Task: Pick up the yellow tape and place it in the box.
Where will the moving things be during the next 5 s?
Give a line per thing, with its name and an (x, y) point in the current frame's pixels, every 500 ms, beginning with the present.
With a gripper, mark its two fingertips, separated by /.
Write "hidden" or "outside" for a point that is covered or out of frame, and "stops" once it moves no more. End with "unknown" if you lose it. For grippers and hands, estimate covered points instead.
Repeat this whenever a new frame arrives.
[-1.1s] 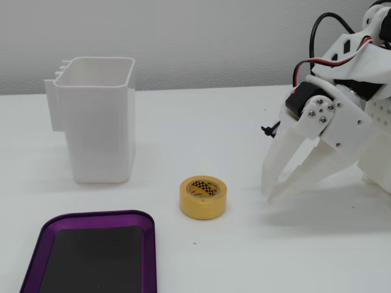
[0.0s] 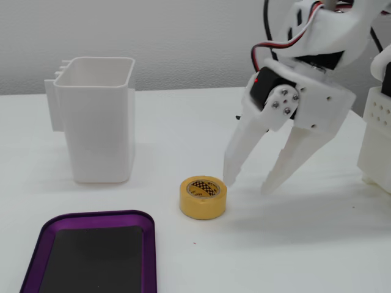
yellow tape roll: (203, 197) (187, 190) (181, 187) (181, 186) (196, 186) (200, 184) (202, 183) (203, 183) (205, 185) (216, 186) (236, 183)
white robot gripper: (228, 185)/(263, 193) (212, 188)/(250, 193) (200, 190)/(237, 195) (189, 190)/(224, 199) (183, 187)/(221, 196) (189, 178)/(228, 188) (198, 170)/(236, 180) (205, 167)/(241, 178) (208, 177)/(243, 188) (219, 189)/(250, 197) (243, 186)/(260, 192)

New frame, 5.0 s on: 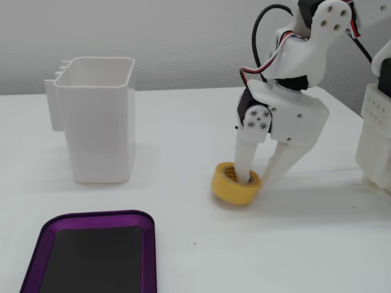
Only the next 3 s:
yellow tape roll: (236, 183) (171, 174) (127, 205) (105, 239) (95, 260) stops
white robot gripper: (243, 186)/(260, 192) (181, 179)/(195, 197) (139, 208)/(156, 225) (113, 185)/(148, 203) (121, 167)/(168, 184) (178, 175)/(217, 189) (234, 184)/(266, 194)

